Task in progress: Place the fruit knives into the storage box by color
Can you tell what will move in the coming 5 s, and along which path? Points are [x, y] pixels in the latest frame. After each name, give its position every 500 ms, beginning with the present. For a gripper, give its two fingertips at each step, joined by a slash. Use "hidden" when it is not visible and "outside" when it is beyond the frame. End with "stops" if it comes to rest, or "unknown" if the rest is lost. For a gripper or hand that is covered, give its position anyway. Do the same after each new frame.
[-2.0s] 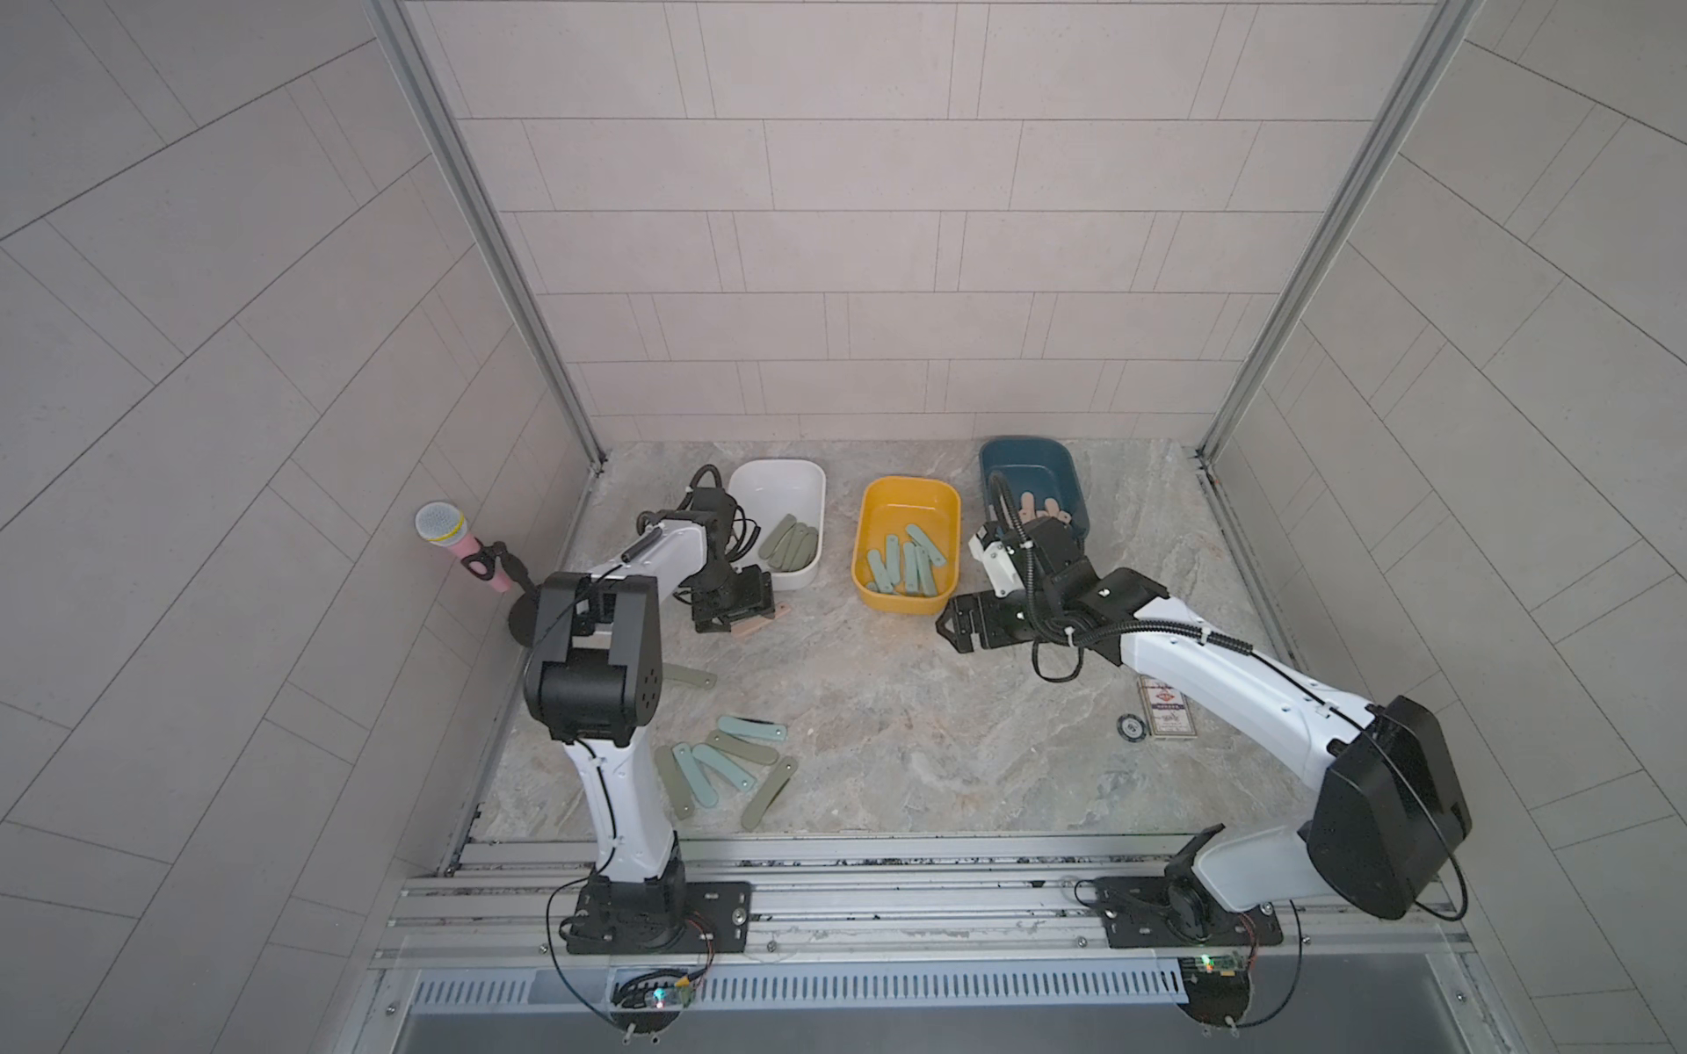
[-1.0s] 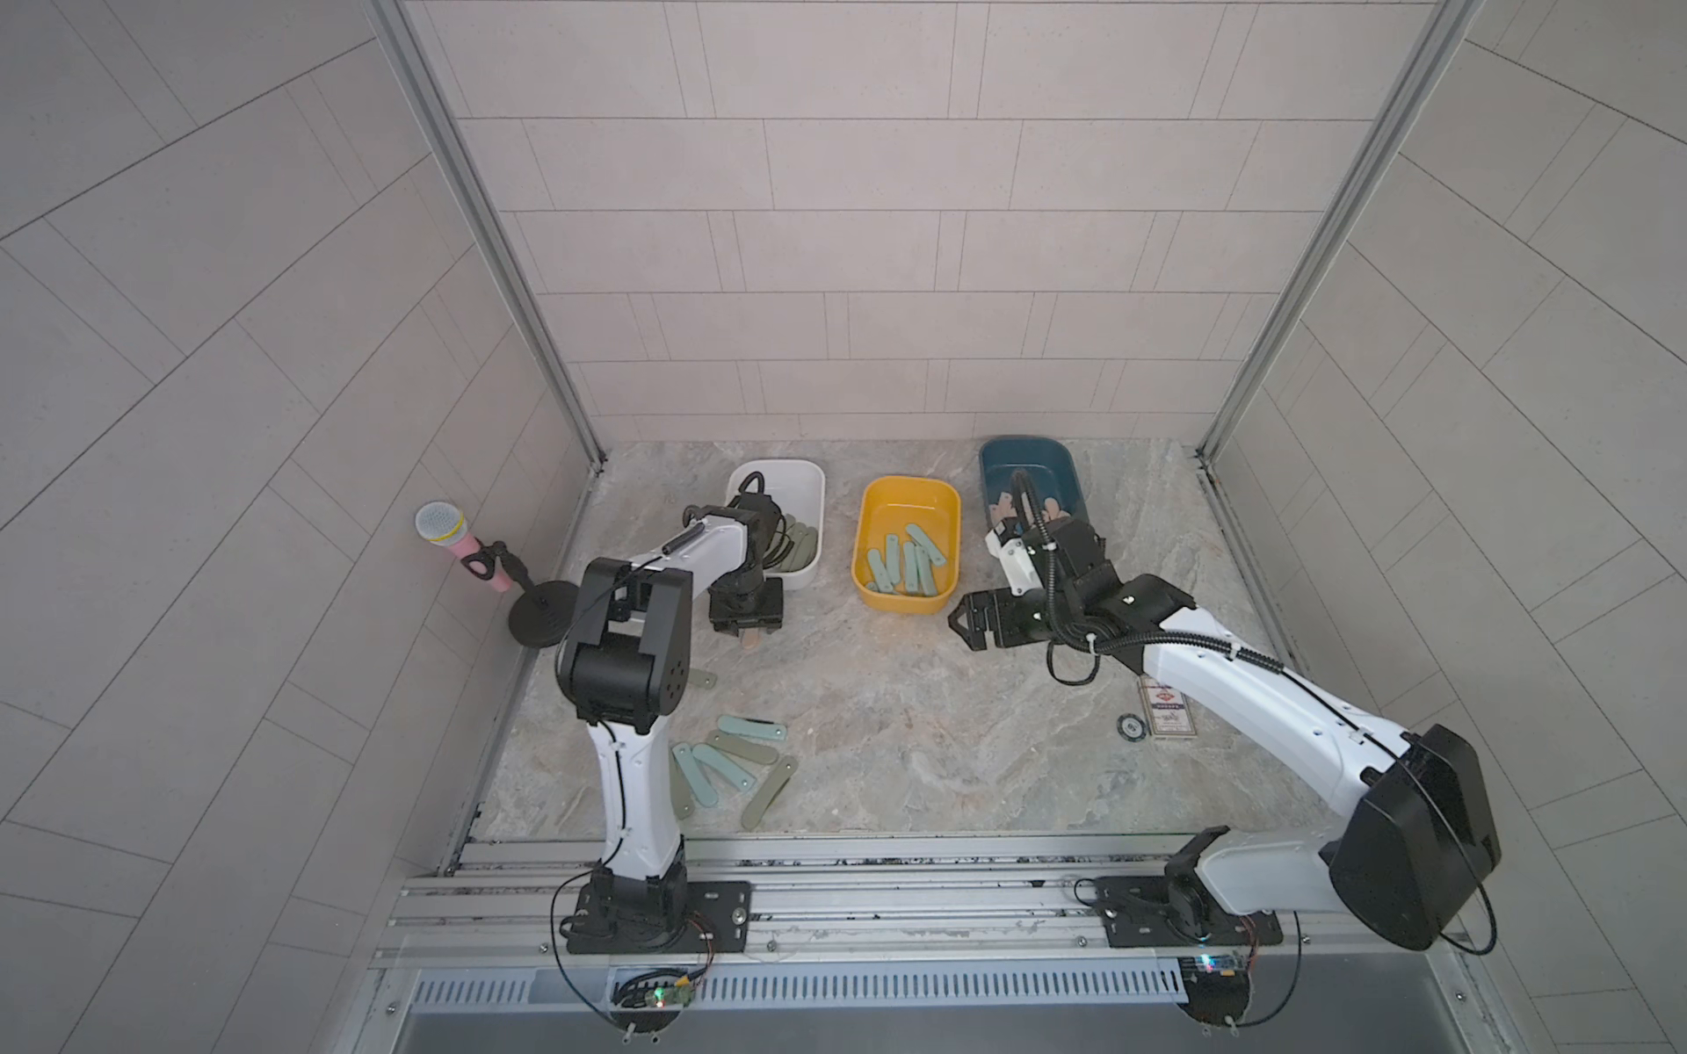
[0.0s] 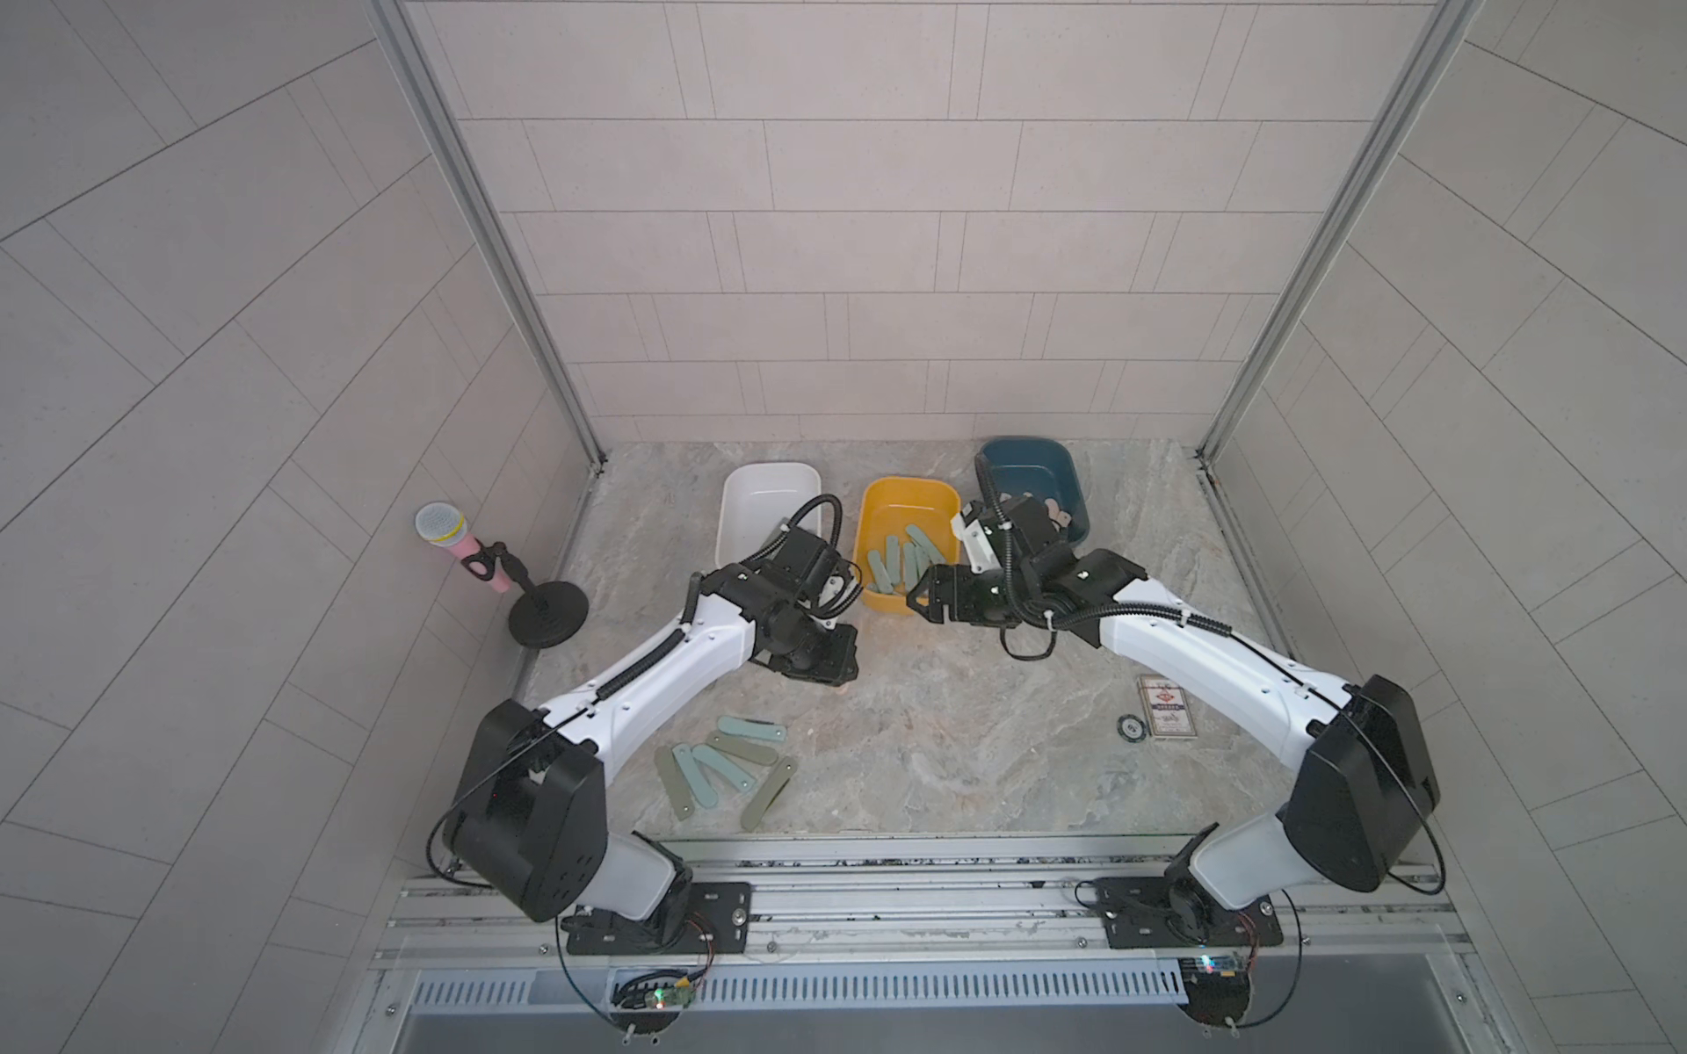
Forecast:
left gripper: [822, 675]/[838, 675] [849, 667]/[865, 667] [855, 662]/[871, 662] [859, 657]/[881, 659] [817, 646]/[868, 646] [791, 653]/[845, 652] [767, 674]/[817, 669] [725, 722]/[775, 706] [728, 731]/[771, 712] [734, 736]/[763, 719] [746, 722]/[764, 713]
right gripper: [923, 619]/[909, 596] [888, 624]/[875, 601] [893, 624]/[882, 603] [896, 616]/[887, 601] [989, 534]/[983, 523] [1032, 514]/[1020, 498] [1041, 522]/[1024, 501] [988, 561]/[978, 540] [983, 577]/[972, 555] stops

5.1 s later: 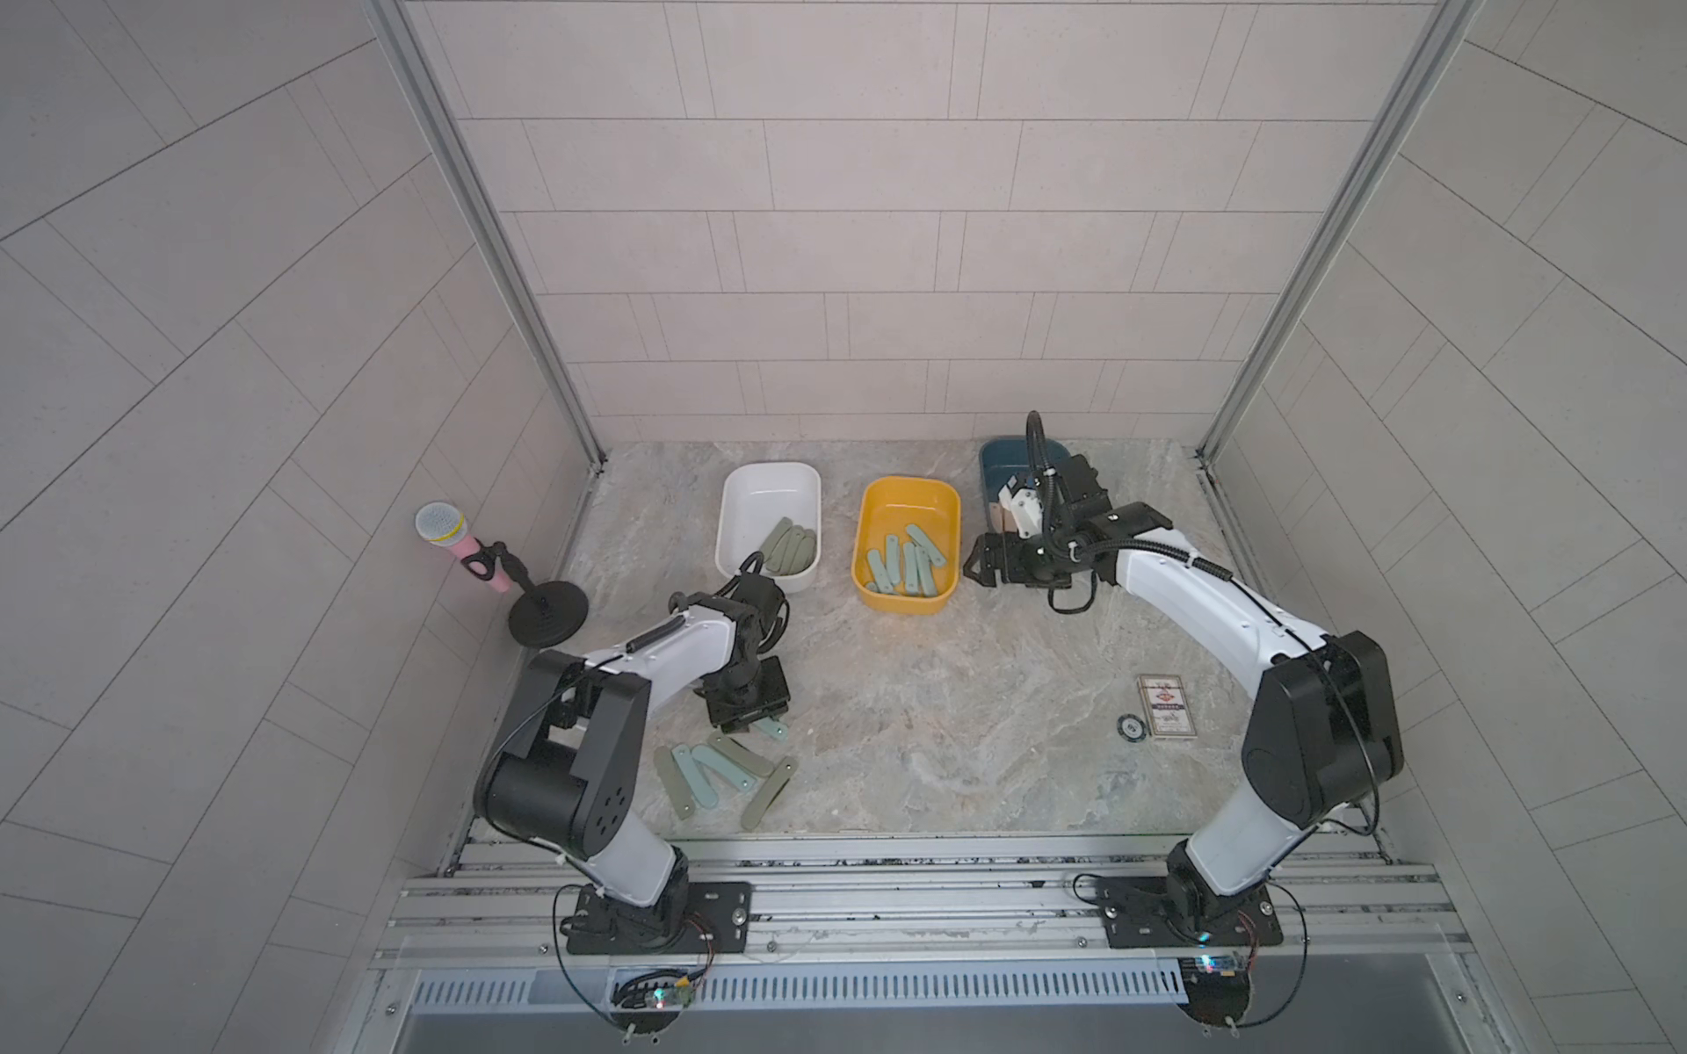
mint fruit knife: [759, 719] [767, 704] [813, 642] [822, 630] [822, 630] [822, 629] [822, 628] [829, 620] [876, 569] [897, 558] [896, 561]
left gripper: [749, 719]/[764, 711] [756, 704]/[775, 698] [838, 605]/[854, 604] [814, 610]/[853, 610] [801, 615]/[843, 614] [802, 615]/[837, 613] [814, 620]/[833, 620] [821, 612]/[839, 612] [866, 561]/[885, 561] [874, 547]/[913, 547] [778, 627]/[832, 614]
right gripper: [975, 585]/[965, 564] [983, 614]/[970, 596] [988, 621]/[977, 602] [984, 624]/[972, 606] [982, 624]/[969, 606] [980, 624]/[967, 606] [978, 624]/[965, 606] [980, 622]/[967, 604] [978, 611]/[965, 592] [974, 616]/[960, 597] [954, 660]/[939, 639]

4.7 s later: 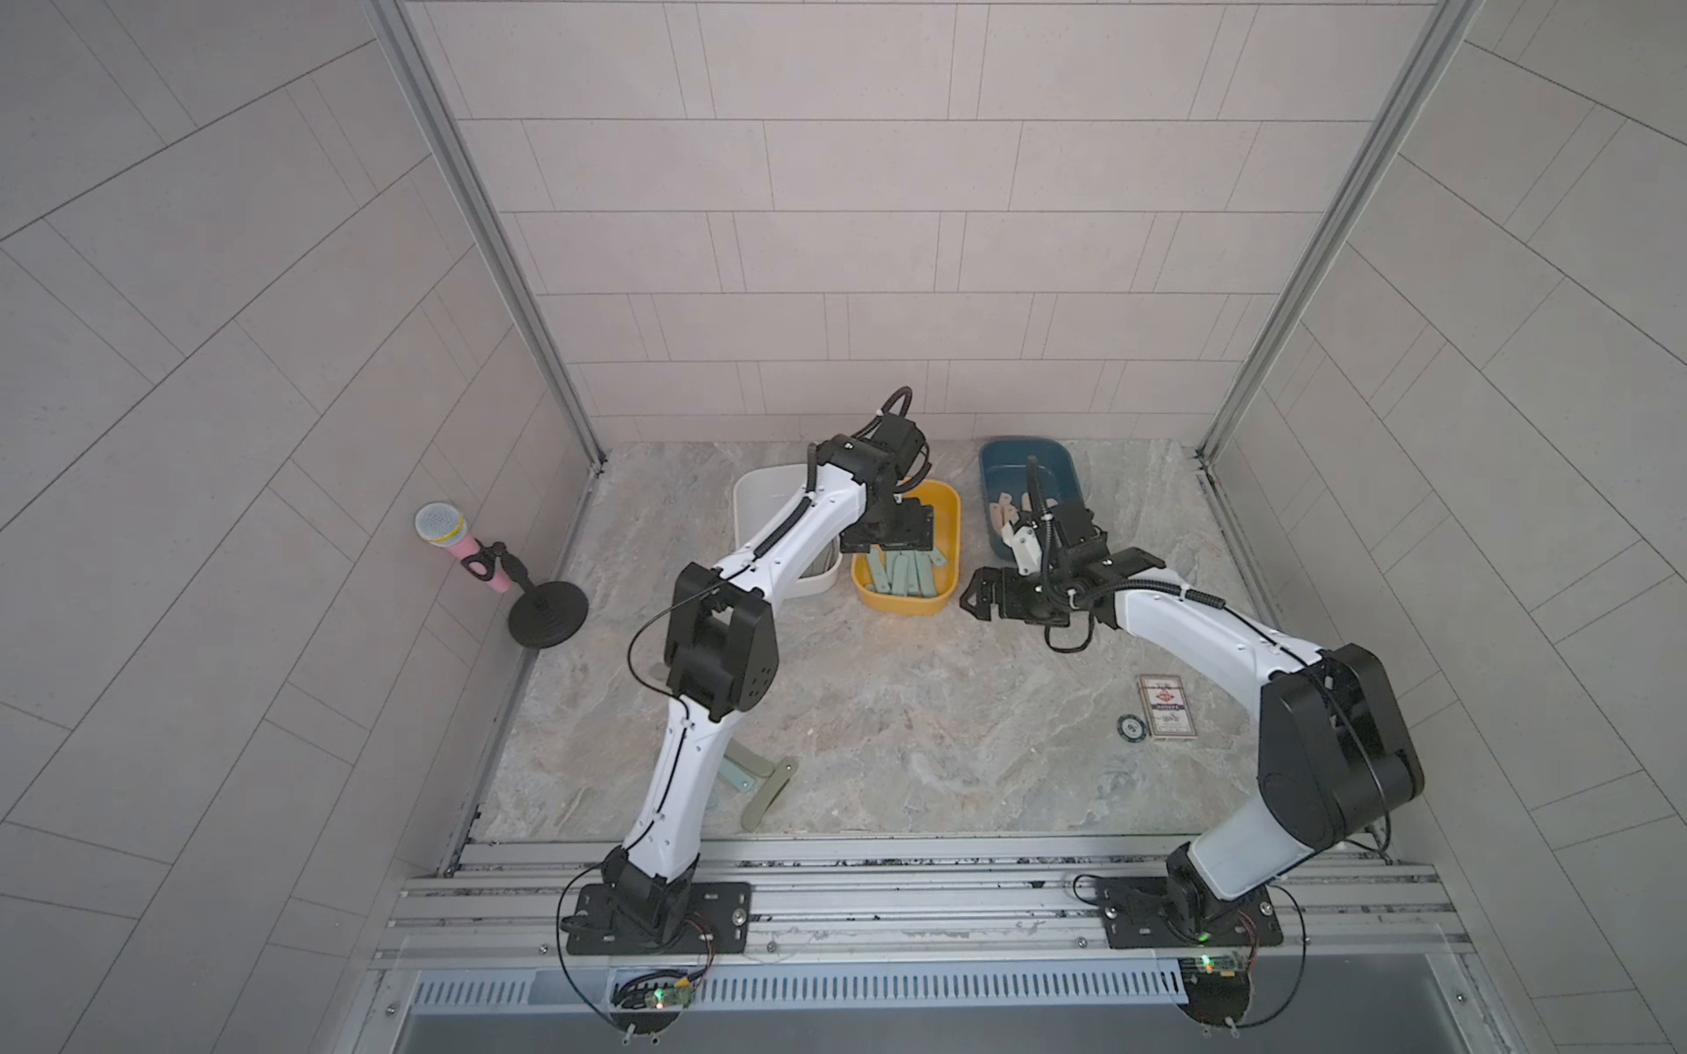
olive fruit knife: [685, 675] [685, 675] [685, 675] [686, 673] [688, 672] [733, 596] [769, 557] stops
left gripper: [865, 548]/[917, 548] [720, 680]/[775, 659] [659, 685]/[704, 653] [666, 679]/[699, 657] [673, 673]/[694, 661] [721, 596]/[740, 589] [757, 555]/[786, 548] [733, 618]/[778, 604] [717, 699]/[766, 678] [720, 754]/[764, 730] [733, 744]/[761, 730]
right gripper: [973, 619]/[959, 601] [941, 688]/[925, 664] [917, 696]/[899, 672] [923, 685]/[906, 661] [929, 674]/[913, 650] [931, 666]/[915, 644] [932, 664]/[916, 643] [942, 689]/[924, 666] [944, 719]/[925, 694] [941, 740]/[923, 714] [943, 739]/[924, 712]

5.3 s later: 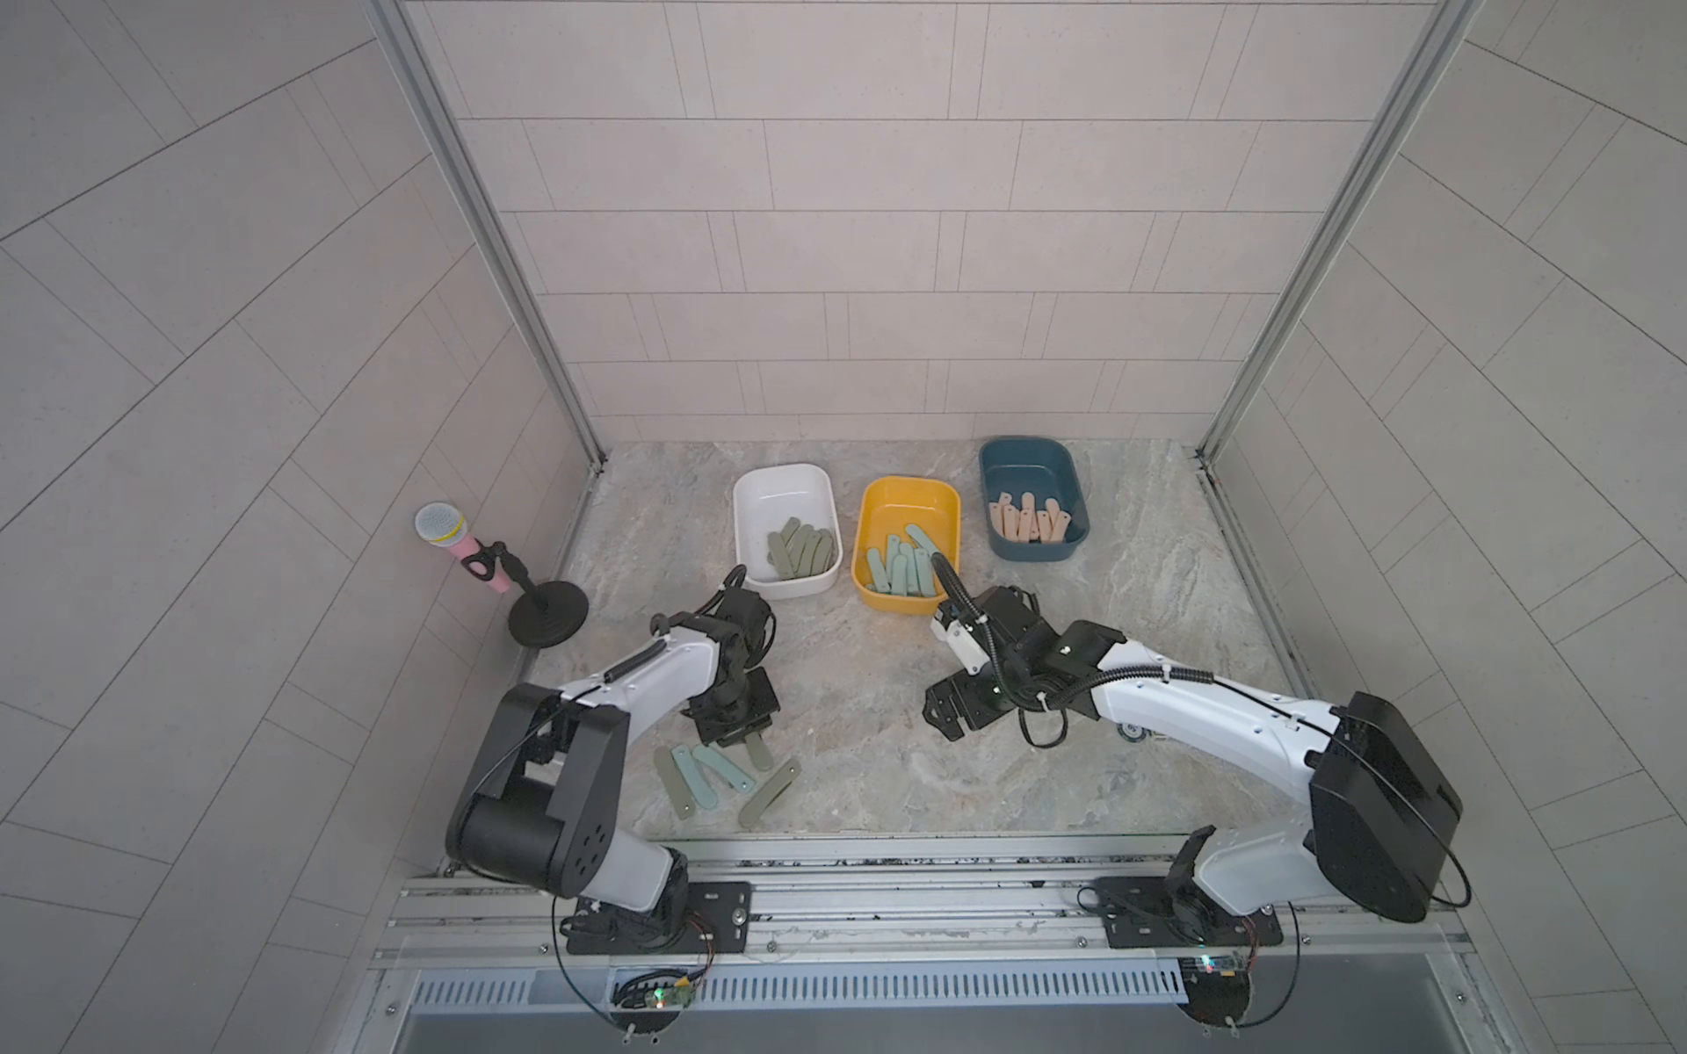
olive fruit knife: [754, 746] [774, 651] [795, 557] stops
left gripper: [741, 738]/[759, 730] [764, 644]/[782, 637] [787, 549]/[805, 544] [755, 551]/[802, 536] [716, 563]/[772, 538] [705, 572]/[760, 541] [706, 581]/[761, 549] [701, 593]/[756, 562] [696, 593]/[752, 562] [684, 610]/[743, 577] [677, 659]/[738, 626]
right gripper: [944, 738]/[925, 711] [928, 738]/[907, 711] [913, 738]/[890, 711] [871, 813]/[838, 786] [815, 848]/[775, 828] [797, 826]/[759, 809] [812, 791]/[778, 772] [810, 793]/[782, 777] [815, 771]/[799, 760] [841, 696]/[826, 685] [826, 589]/[813, 579]

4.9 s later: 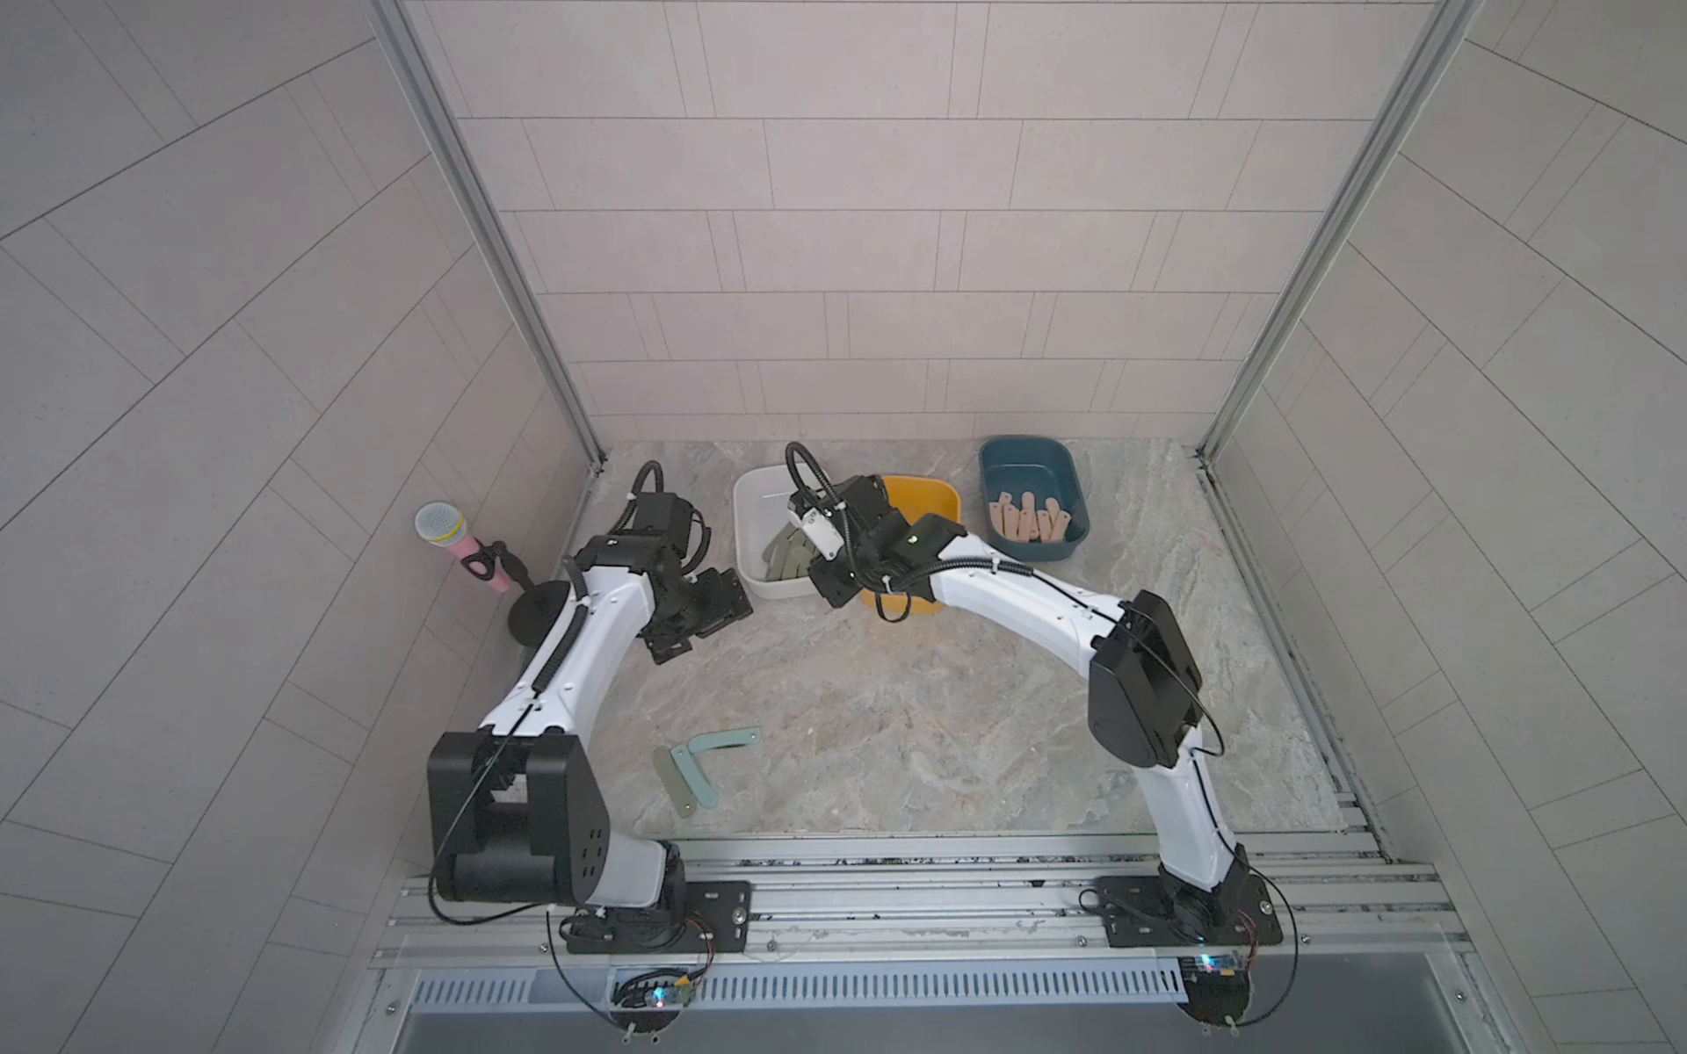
mint fruit knife: [722, 740] [722, 740] [722, 740] [722, 740] [722, 740] [728, 735] [756, 701] [886, 572] [899, 581] stops
left gripper: [677, 648]/[738, 614] [677, 704]/[735, 672] [680, 719]/[738, 685] [687, 748]/[740, 711] [698, 752]/[745, 721] [712, 738]/[728, 725] [741, 698]/[759, 690] [873, 572]/[891, 569] [877, 567]/[911, 565] [745, 682]/[794, 669] [689, 745]/[738, 718]
right gripper: [830, 596]/[817, 585] [809, 564]/[796, 553] [817, 577]/[793, 553] [841, 586]/[815, 558] [848, 598]/[822, 571] [859, 609]/[833, 582] [917, 643]/[894, 617] [986, 653]/[967, 624] [990, 664]/[972, 633] [987, 692]/[966, 660] [984, 700]/[963, 668]

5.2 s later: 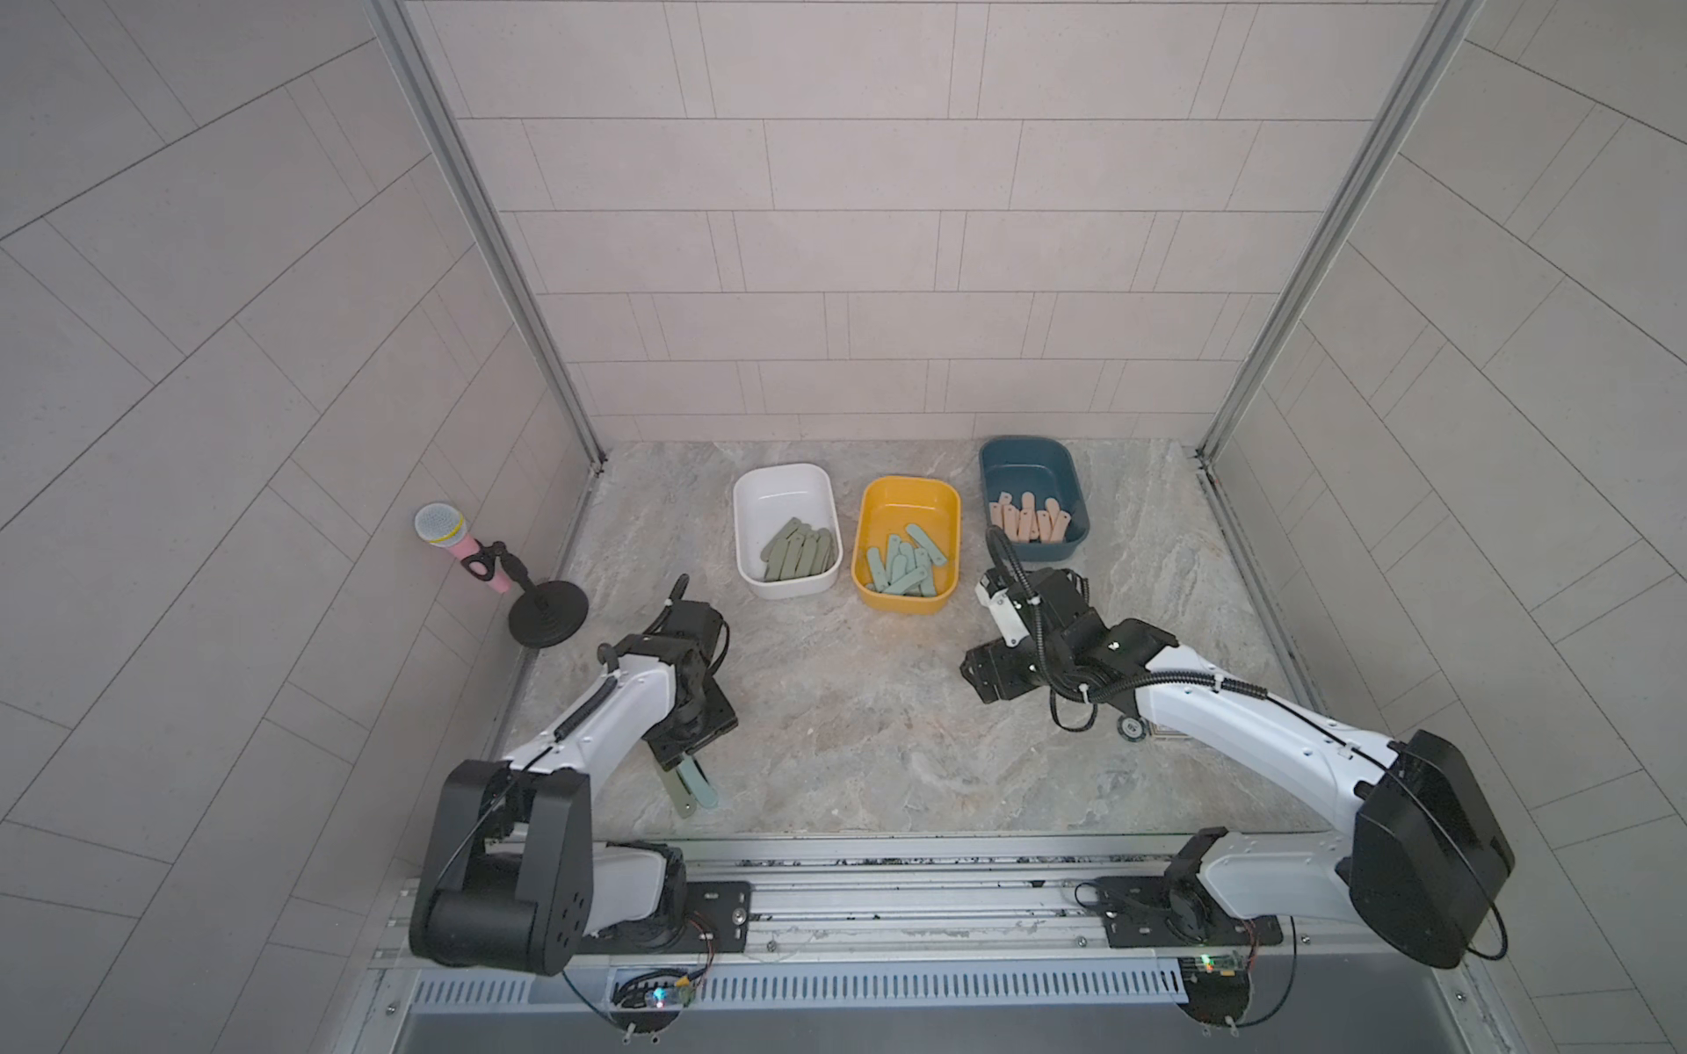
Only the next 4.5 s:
mint fruit knife: [696, 775] [697, 776] [698, 777] [708, 776] [740, 752] [822, 656] [915, 561] stops
left gripper: [677, 762]/[725, 730] [681, 769]/[717, 744] [684, 777]/[710, 758] [695, 775]/[713, 762] [726, 746]/[745, 736] [807, 650]/[827, 642] [879, 562]/[908, 557] [766, 570]/[818, 556] [659, 577]/[715, 551] [622, 580]/[677, 548]
right gripper: [983, 701]/[962, 669] [984, 702]/[963, 670] [985, 703]/[964, 671] [986, 704]/[965, 672] [987, 702]/[966, 670] [995, 694]/[974, 660] [992, 691]/[971, 657] [922, 717]/[896, 683] [766, 786]/[731, 759] [659, 841]/[617, 822]

